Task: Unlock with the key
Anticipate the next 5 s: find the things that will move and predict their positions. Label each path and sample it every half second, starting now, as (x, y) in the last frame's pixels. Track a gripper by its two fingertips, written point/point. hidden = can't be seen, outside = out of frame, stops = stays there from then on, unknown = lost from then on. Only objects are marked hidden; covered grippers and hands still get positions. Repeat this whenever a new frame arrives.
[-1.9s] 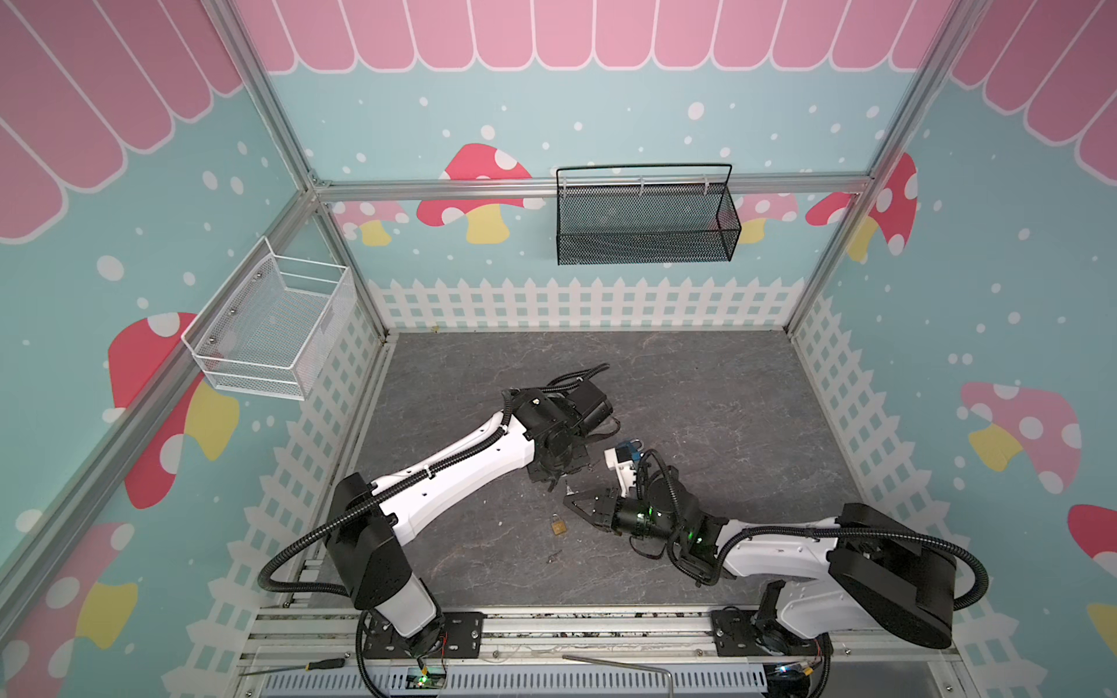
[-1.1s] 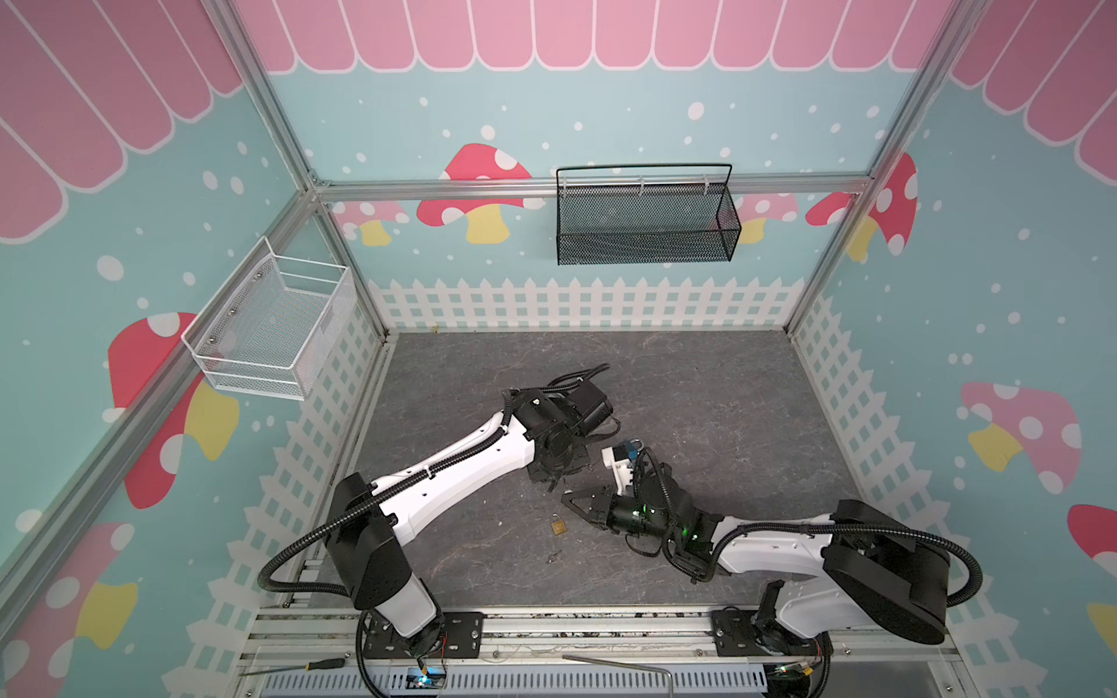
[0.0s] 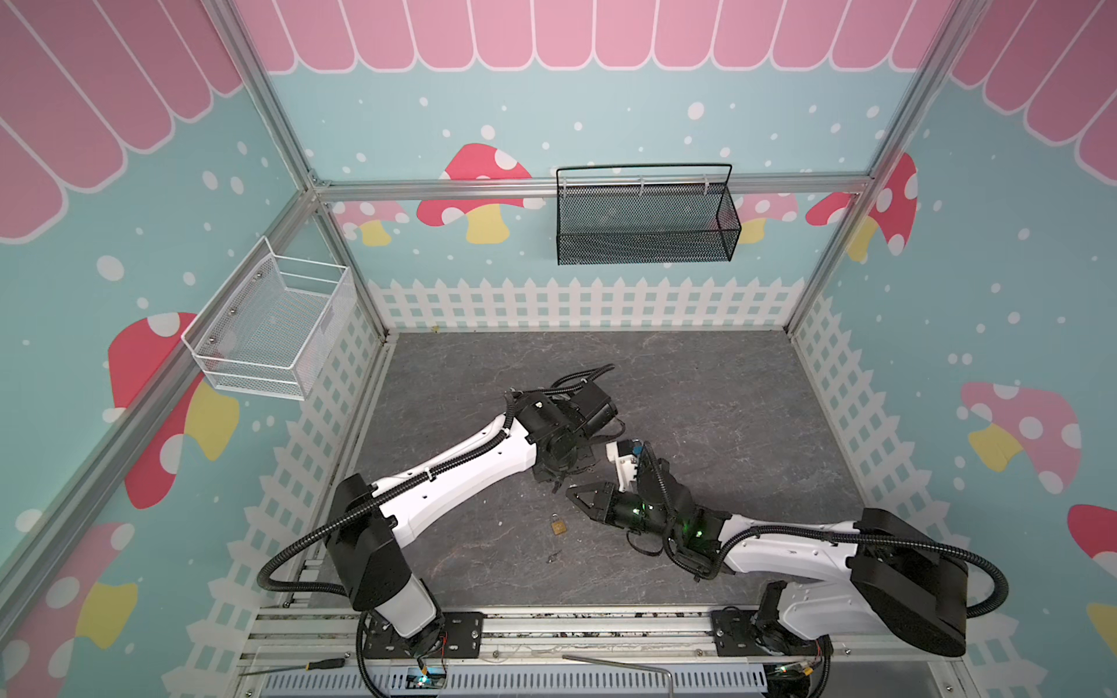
small silver key: (565, 485) (571, 485) (572, 487) (574, 487) (571, 485) (568, 481) (567, 476) (556, 483) (560, 478) (576, 461) (581, 457)
robot's left gripper: (561, 468)/(572, 464) (565, 472)/(576, 468) (566, 479)/(577, 474) (568, 480)/(579, 474) (561, 479)/(571, 472) (558, 477)/(567, 470) (556, 469)/(566, 462) (544, 472)/(554, 465) (551, 484)/(561, 485) (567, 463)/(577, 468) (570, 465)/(579, 471)
robot's right gripper: (568, 491)/(568, 491) (574, 491)/(574, 491) (573, 492)/(573, 492) (575, 491)/(576, 491) (568, 492)/(569, 493) (564, 491)/(565, 491) (564, 485)/(564, 485) (568, 478)/(576, 476) (598, 455)/(618, 453) (577, 450)/(602, 442) (572, 442)/(602, 432)

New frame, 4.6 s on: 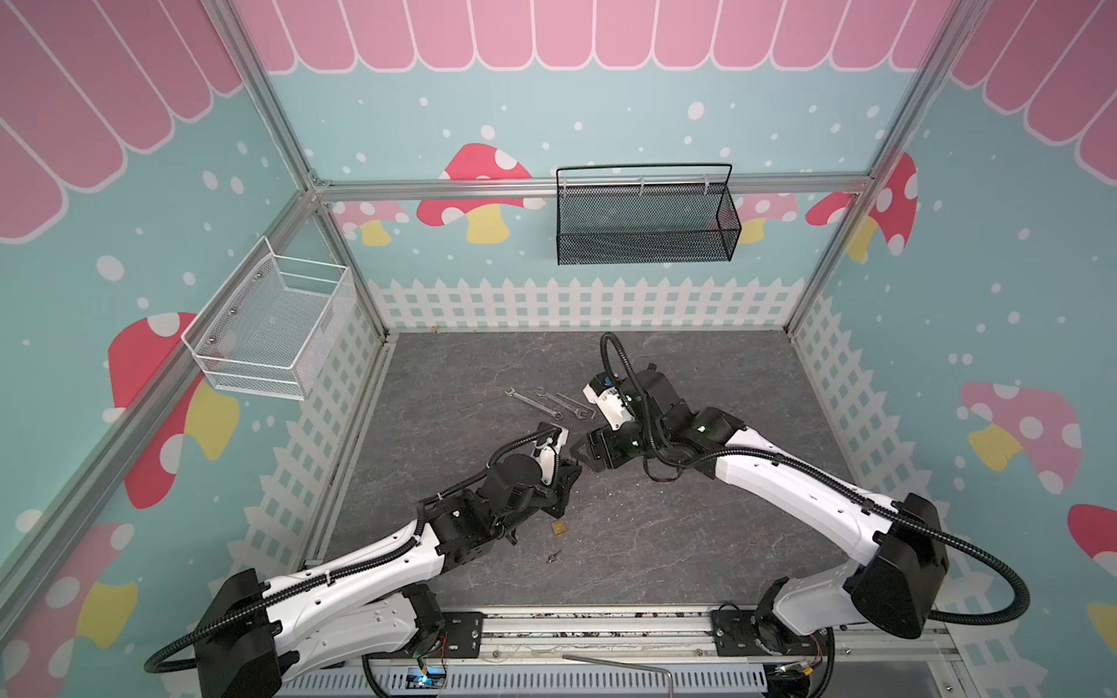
black padlock: (572, 457) (574, 457) hidden hidden hidden hidden (524, 471) stops
small silver key: (579, 457) (581, 457) hidden hidden hidden (522, 485) (520, 483) (520, 483) (520, 483) hidden hidden
robot's left gripper: (569, 463)/(578, 468) (569, 466)/(579, 472) (560, 462)/(569, 467) (534, 459)/(544, 460) (520, 470)/(529, 470) (509, 460)/(534, 456) (484, 468)/(508, 459) (474, 480)/(496, 468) (475, 486)/(497, 473) (483, 490)/(504, 476) (500, 491)/(519, 478)
robot's right gripper: (572, 449)/(599, 440) (574, 441)/(605, 430) (592, 449)/(625, 438) (607, 466)/(637, 461) (605, 466)/(635, 462) (588, 484)/(618, 478) (556, 550)/(588, 537) (533, 550)/(567, 536) (545, 552)/(579, 537) (579, 558)/(611, 541) (579, 563)/(598, 549)

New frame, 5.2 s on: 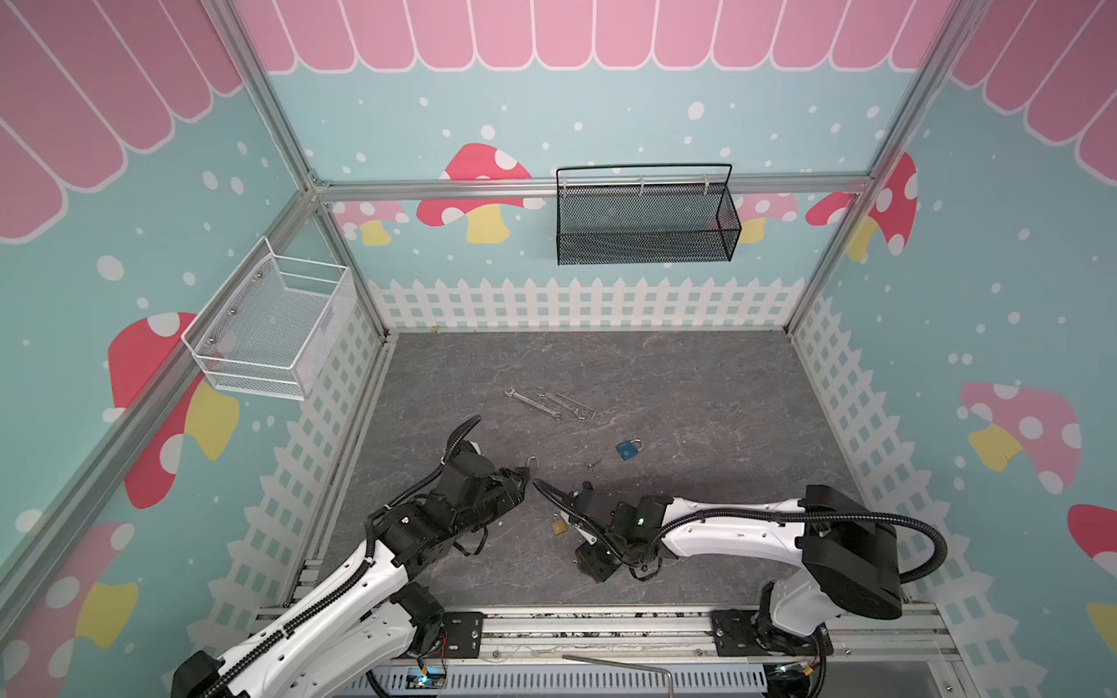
small silver key: hidden hidden hidden (576, 506) (578, 498) (579, 491) (582, 484) (593, 465) (600, 459) stops
robot's left gripper: (505, 493)/(524, 480) (502, 495)/(521, 481) (500, 495)/(519, 480) (514, 492)/(533, 478) (564, 478)/(578, 473) (578, 476)/(584, 474) (583, 474)/(583, 474) (583, 450)/(583, 450) (607, 444)/(607, 444) stops
robot's right gripper: (577, 567)/(593, 557) (582, 568)/(589, 564) (583, 565)/(583, 565) (579, 535)/(579, 535) (585, 499)/(585, 499) (584, 492)/(584, 492) (583, 490)/(584, 489) (595, 466)/(604, 461) (599, 471)/(602, 467) (603, 464)/(603, 461) (604, 462)/(604, 461)

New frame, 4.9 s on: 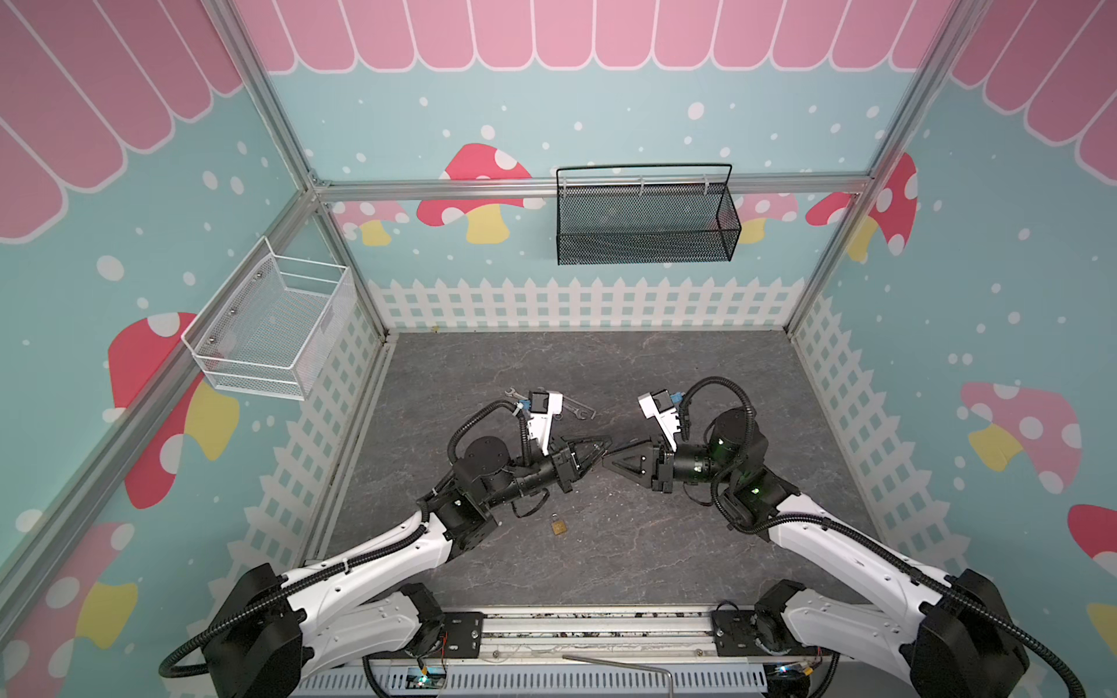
small silver key: (606, 455) (605, 455) (606, 463) (612, 481) (619, 500) (623, 513) (623, 513) (623, 513) (622, 512) (615, 512) (597, 505)
robot's left gripper: (611, 440)/(611, 440) (611, 440)/(611, 440) (608, 439)/(611, 441) (577, 435)/(595, 436) (543, 513)/(571, 507) (546, 523)/(574, 518) (553, 527)/(571, 523) (554, 527)/(565, 525) (556, 527)/(563, 526) (558, 508)/(565, 506) (566, 480)/(573, 477)
robot's right gripper: (604, 463)/(604, 461) (604, 460)/(604, 460) (605, 460)/(605, 460) (609, 477)/(609, 477) (627, 515)/(627, 515) (628, 522)/(628, 522) (628, 522)/(628, 522) (628, 523)/(628, 523) (628, 522)/(628, 522) (627, 518)/(627, 518) (593, 514)/(593, 514)

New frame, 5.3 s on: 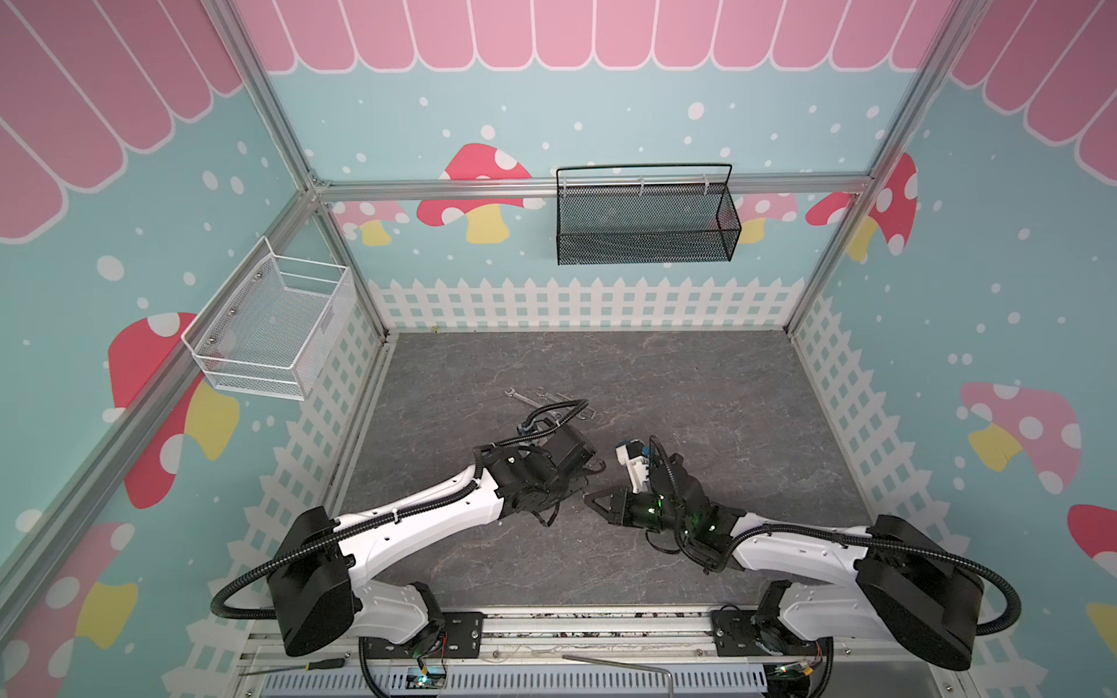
small silver key: (583, 494) (576, 492) (573, 492) (571, 491) (572, 489) (577, 484) (574, 476) (572, 471) (572, 469) (578, 464) hidden
robot's right gripper: (585, 499)/(585, 499) (577, 497)/(577, 497) (574, 501)/(574, 501) (571, 497)/(571, 497) (572, 490)/(572, 490) (575, 489)/(575, 489) (573, 485)/(573, 486) (572, 477)/(572, 477) (574, 473)/(574, 473) (585, 460)/(590, 463) (609, 456)/(630, 454)

